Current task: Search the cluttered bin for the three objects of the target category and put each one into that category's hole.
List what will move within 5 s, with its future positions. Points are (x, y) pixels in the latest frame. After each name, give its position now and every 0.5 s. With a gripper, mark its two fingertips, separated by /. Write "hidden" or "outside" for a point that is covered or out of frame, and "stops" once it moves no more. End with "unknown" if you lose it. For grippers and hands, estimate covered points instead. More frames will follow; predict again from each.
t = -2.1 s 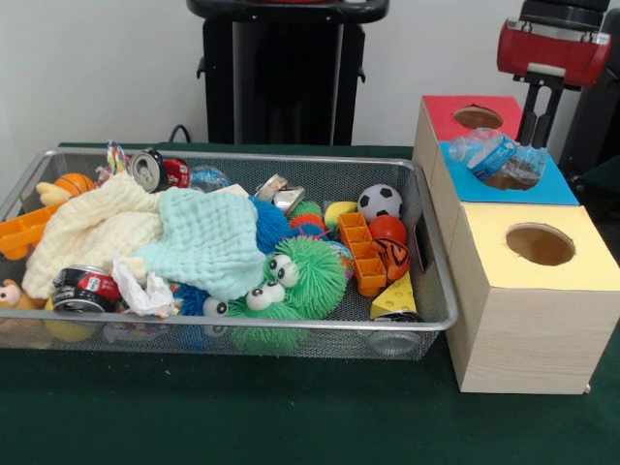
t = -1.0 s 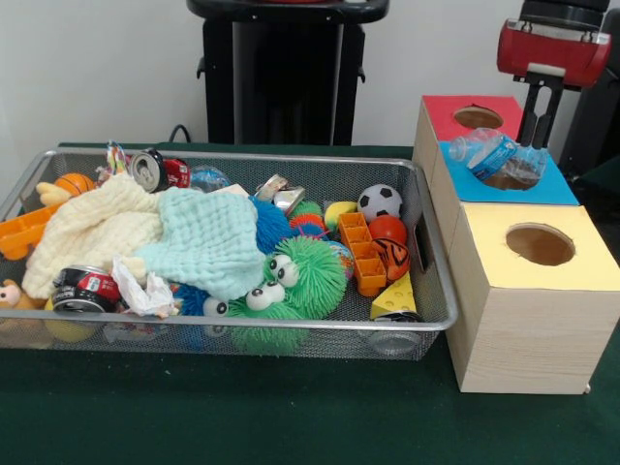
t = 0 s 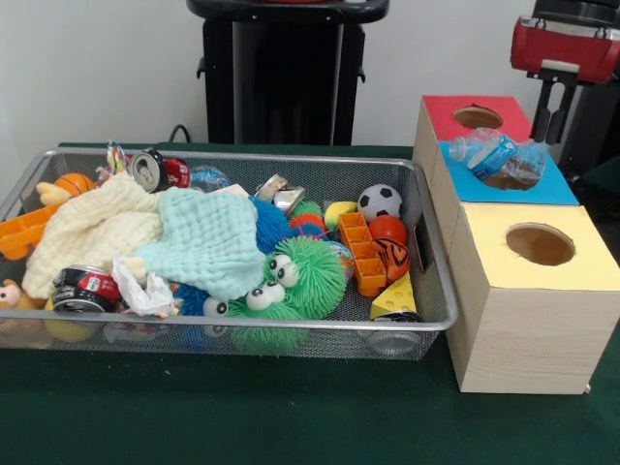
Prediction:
gripper: (538, 138)/(538, 138) (539, 135)/(539, 135) (543, 126)/(543, 126) (530, 124)/(530, 124) (510, 131)/(510, 131) (508, 135)/(508, 135) (509, 135)/(509, 135) (525, 132)/(525, 132) (534, 132)/(534, 132) (528, 137)/(528, 137) (529, 139)/(529, 139)

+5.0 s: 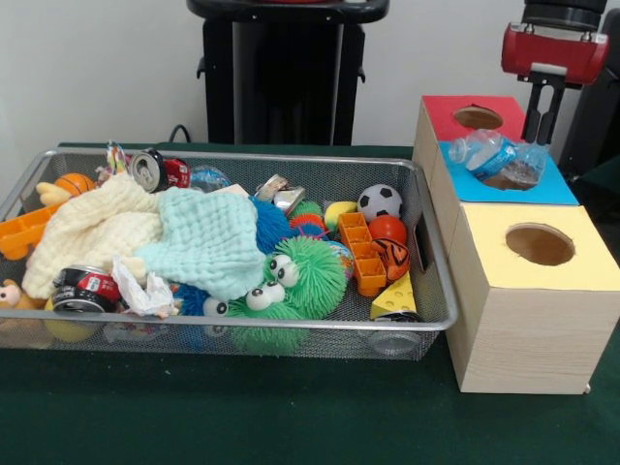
crushed clear plastic bottle with blue label: (499, 157) (494, 161) (492, 168) (493, 174) hidden hidden hidden hidden hidden hidden hidden
gripper: (529, 140)/(529, 140) (525, 152)/(525, 152) (512, 169)/(512, 169) (509, 172)/(509, 172) (519, 124)/(519, 124) (532, 72)/(532, 72) (454, 90)/(454, 90) (344, 123)/(344, 123) (351, 127)/(351, 127) (350, 129)/(350, 129) (313, 125)/(313, 125)

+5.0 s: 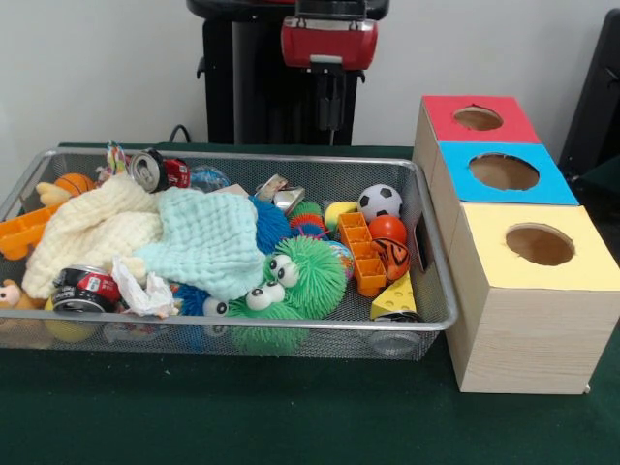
gripper: (328, 127)/(328, 127) (291, 121)/(291, 121) (281, 120)/(281, 120) (257, 118)/(257, 118) (227, 116)/(227, 116) (253, 116)/(219, 118) (270, 120)/(235, 122) (275, 134)/(240, 137) (263, 152)/(229, 155) (231, 158)/(197, 161) (225, 160)/(191, 162)

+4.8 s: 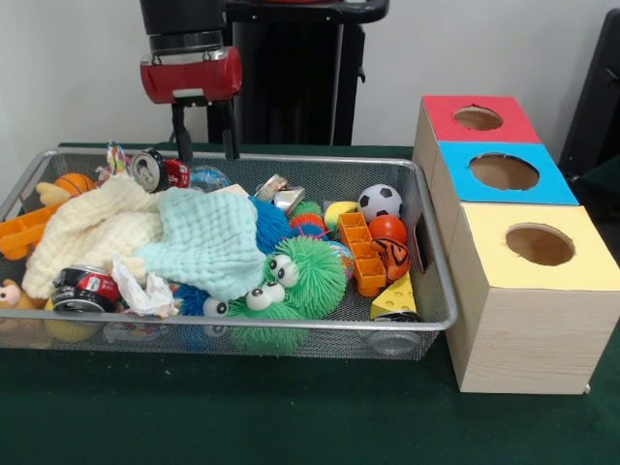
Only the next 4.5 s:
gripper: (224, 160)/(190, 162) (262, 167)/(228, 169) (279, 171)/(246, 175) (238, 164)/(205, 166) (205, 157)/(174, 158) (233, 159)/(202, 161) (257, 163)/(226, 166) (255, 164)/(224, 168) (242, 163)/(211, 166) (235, 162)/(204, 164)

